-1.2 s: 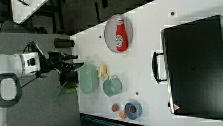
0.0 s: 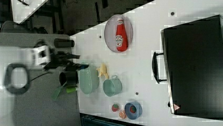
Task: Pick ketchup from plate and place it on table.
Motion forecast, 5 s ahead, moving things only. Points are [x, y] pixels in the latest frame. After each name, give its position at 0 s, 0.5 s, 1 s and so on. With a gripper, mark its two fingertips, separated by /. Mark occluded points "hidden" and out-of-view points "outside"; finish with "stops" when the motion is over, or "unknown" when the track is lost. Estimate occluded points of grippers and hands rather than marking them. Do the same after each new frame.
red ketchup bottle: [121, 36] [121, 36] [121, 36] [121, 37] [121, 37] [119, 35] [113, 32] [98, 32] [92, 39] [110, 57] [123, 64]
robot gripper: [80, 57]/[89, 66] [99, 52]/[104, 55] [111, 48]/[115, 49] [118, 45]/[122, 46] [124, 42]/[129, 42] [122, 41]/[127, 41] [116, 39]/[121, 39] [103, 40]/[107, 40] [97, 49]/[102, 49] [112, 66]/[118, 67] [121, 72]/[126, 73]

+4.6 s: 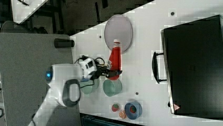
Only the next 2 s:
red ketchup bottle: [115, 62] [126, 65] [134, 68] stops
robot gripper: [116, 71]/[122, 72] [123, 73]/[128, 73] [121, 72]/[127, 73] [96, 63]/[104, 69] [78, 57]/[89, 66]

